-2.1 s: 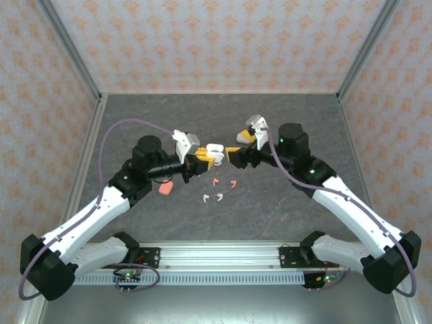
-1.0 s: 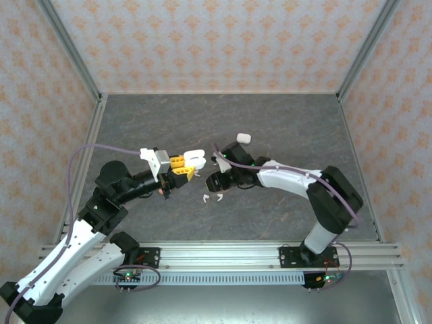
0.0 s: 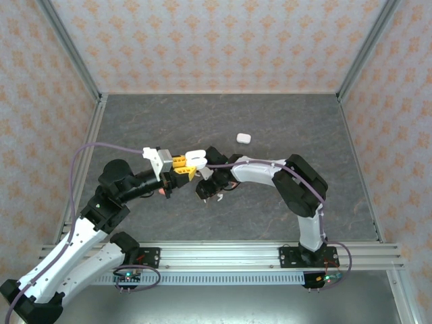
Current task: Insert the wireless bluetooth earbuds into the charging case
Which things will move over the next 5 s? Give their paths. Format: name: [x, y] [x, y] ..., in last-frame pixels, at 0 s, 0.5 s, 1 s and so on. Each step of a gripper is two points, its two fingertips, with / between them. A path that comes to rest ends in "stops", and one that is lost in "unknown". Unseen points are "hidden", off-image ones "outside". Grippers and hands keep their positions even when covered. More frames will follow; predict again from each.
white charging case: [196, 160] [196, 160] [197, 160] [197, 160] [203, 159] [207, 159] [208, 159] [208, 159] [208, 159] [205, 158] [203, 159]
white earbud: [206, 198] [206, 198] [206, 200] [215, 182] [224, 160] [218, 156] [209, 156] hidden hidden [204, 160] [202, 161]
robot's left gripper: [193, 162]/[195, 166] [194, 162]/[196, 166] [195, 162]/[197, 166] [195, 162]/[197, 166] [199, 162]/[201, 166] [204, 160]/[206, 163] [206, 160]/[208, 163] [206, 160]/[207, 164] [206, 161]/[207, 164] [203, 160]/[205, 163] [201, 161]/[202, 164]
robot's right gripper: [200, 195]/[206, 192] [203, 197]/[207, 194] [205, 198]/[207, 196] [215, 179]/[218, 178] [232, 151]/[235, 150] [217, 153]/[220, 150] [208, 153]/[211, 150] [204, 157]/[206, 154] [202, 153]/[212, 145] [227, 145]/[240, 140] [227, 176]/[236, 175]

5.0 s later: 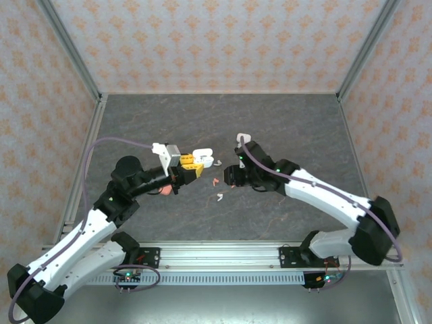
white charging case: [203, 159] [203, 159] [202, 160] [202, 160] [202, 161] [206, 161] [211, 162] [213, 163] stops
white earbud: [202, 161] [201, 161] [201, 162] [200, 162] [200, 163] [204, 162] [208, 163] [210, 164] stops
white earbud: [220, 197] [220, 197] [220, 197] [221, 194] [223, 187] [231, 167] [223, 157] [218, 160] [218, 162] stops
robot's left gripper: [201, 161]/[202, 164] [200, 162]/[202, 165] [200, 162]/[202, 165] [200, 163]/[202, 166] [200, 163]/[202, 167] [203, 162]/[205, 165] [209, 164]/[210, 168] [211, 165]/[212, 168] stops
robot's right gripper: [227, 175]/[237, 175] [220, 193]/[228, 193] [215, 195]/[223, 195] [218, 195]/[221, 194] [220, 180]/[223, 180] [235, 153]/[238, 151] [224, 153]/[227, 150] [219, 155]/[222, 152] [221, 157]/[223, 154] [221, 161]/[223, 158] [220, 164]/[223, 160]

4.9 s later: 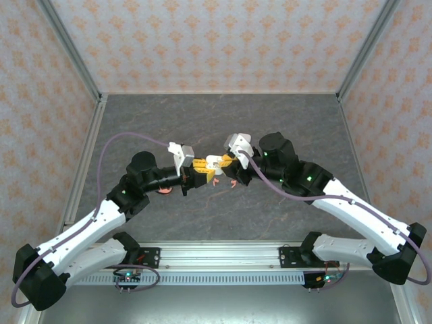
white charging case: [215, 165] [215, 165] [215, 165] [215, 164] [215, 164] [215, 166] [217, 165] [225, 159] [237, 157] [241, 160] [242, 160]
robot's left gripper: [212, 166]/[214, 170] [213, 167]/[214, 170] [213, 167]/[214, 170] [213, 166]/[214, 169] [213, 166]/[214, 169] [213, 166]/[215, 170] [213, 164]/[214, 168] [224, 155]/[227, 157] [237, 155]/[240, 155] [241, 158]/[244, 158] [237, 158]/[245, 158]
robot's right gripper: [221, 164]/[223, 160] [220, 166]/[222, 161] [219, 167]/[225, 156] [222, 164]/[233, 148] [217, 168]/[222, 157] [220, 167]/[224, 157] [228, 170]/[236, 159] [246, 160]/[269, 157] [255, 157]/[279, 158] stops

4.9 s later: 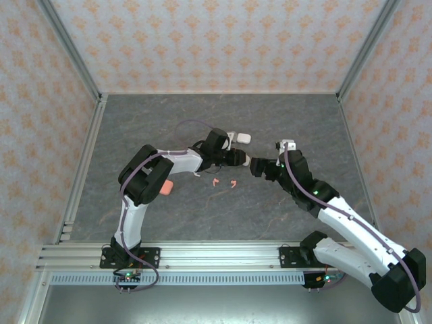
white charging case: hidden hidden [186, 161] [186, 161] [186, 161] [186, 161] hidden hidden [196, 157] [210, 149] [214, 149]
robot's left gripper: [238, 158]/[245, 158] [224, 146]/[235, 146] [172, 141]/[189, 137] [145, 155]/[161, 145] [137, 160]/[151, 149] [136, 161]/[151, 149] [136, 162]/[151, 150] [136, 161]/[151, 150] [147, 154]/[159, 145] [182, 141]/[191, 143] [199, 148]/[208, 151]
robot's right gripper: [255, 159]/[279, 159] [257, 161]/[281, 161] [250, 154]/[271, 152] [211, 155]/[229, 148] [187, 159]/[201, 149] [177, 166]/[189, 155] [182, 169]/[191, 160] [185, 169]/[191, 162] [198, 157]/[204, 149] [216, 154]/[222, 144] [217, 156]/[223, 146]

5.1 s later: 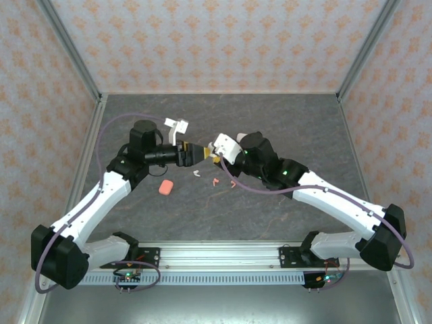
white charging case: [215, 149] [214, 149] [213, 150] [212, 149] [210, 150] [207, 151] [207, 151] [208, 151] [206, 154] [198, 157] [193, 158]
robot's left gripper: [202, 149]/[210, 151] [208, 151]/[214, 152] [211, 151]/[214, 152] [208, 150]/[210, 151] [205, 154]/[207, 157] [205, 153]/[207, 156] [204, 152]/[206, 155] [206, 154]/[208, 157] [204, 155]/[206, 159] [196, 160]/[198, 163] [190, 161]/[192, 165]
robot's right gripper: [217, 156]/[222, 146] [215, 155]/[221, 146] [214, 157]/[220, 146] [220, 157]/[235, 138] [217, 157]/[228, 144] [214, 154]/[224, 144] [214, 149]/[225, 139] [215, 147]/[226, 136] [223, 144]/[234, 136] [221, 156]/[229, 154] [198, 162]/[205, 160]

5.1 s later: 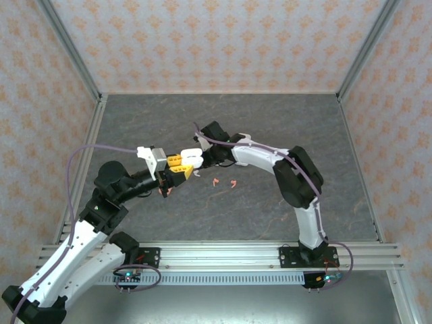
white charging case: [192, 159] [192, 159] [193, 159] [193, 159] [194, 159] [194, 158] [201, 157] [207, 157] stops
white earbud: [196, 173] [196, 173] [196, 173] [195, 176] [196, 174] [208, 162] [224, 147] [214, 152] [207, 154] [205, 155] [203, 157]
robot's left gripper: [190, 161]/[192, 165] [190, 162]/[192, 166] [190, 162]/[192, 166] [191, 162]/[193, 165] [191, 162]/[193, 165] [191, 162]/[193, 166] [198, 160]/[200, 163] [204, 159]/[206, 162] stops
robot's right gripper: [194, 164]/[201, 162] [189, 169]/[195, 166] [189, 172]/[195, 169] [193, 175]/[198, 172] [196, 176]/[199, 174] [213, 156]/[217, 155] [233, 141]/[237, 139] [215, 150]/[218, 147] [208, 152]/[211, 150] [206, 153]/[209, 150] [203, 157]/[206, 153]

